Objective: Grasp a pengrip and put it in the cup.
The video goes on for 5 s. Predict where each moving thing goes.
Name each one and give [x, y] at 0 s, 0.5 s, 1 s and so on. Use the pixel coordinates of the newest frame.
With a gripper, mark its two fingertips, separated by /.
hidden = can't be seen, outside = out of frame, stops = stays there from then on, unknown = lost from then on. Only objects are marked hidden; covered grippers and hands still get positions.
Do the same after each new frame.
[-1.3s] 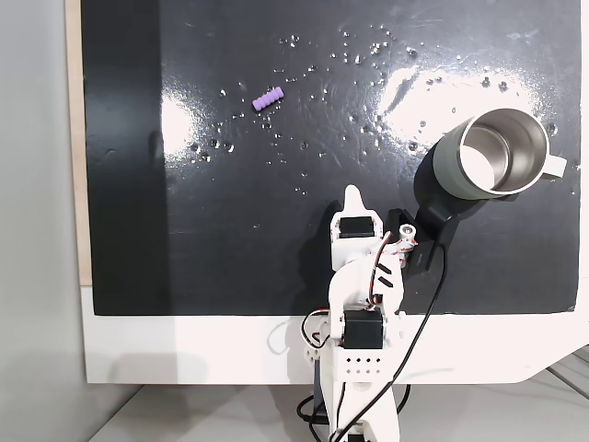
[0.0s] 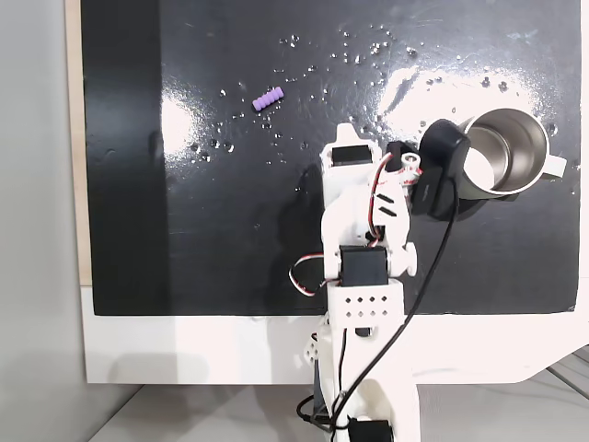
purple ribbed pen grip: [268, 99] [268, 99] [268, 99] hidden hidden hidden hidden hidden hidden [506, 92] [534, 137]
white robot gripper: [344, 124]/[345, 131] [314, 105]/[317, 117] [287, 89]/[292, 108] [271, 86]/[278, 112] [264, 86]/[272, 111] [265, 91]/[271, 107] [263, 88]/[268, 100] [255, 68]/[260, 81] [397, 66]/[397, 79] [512, 86]/[508, 100] [540, 132]/[536, 145]

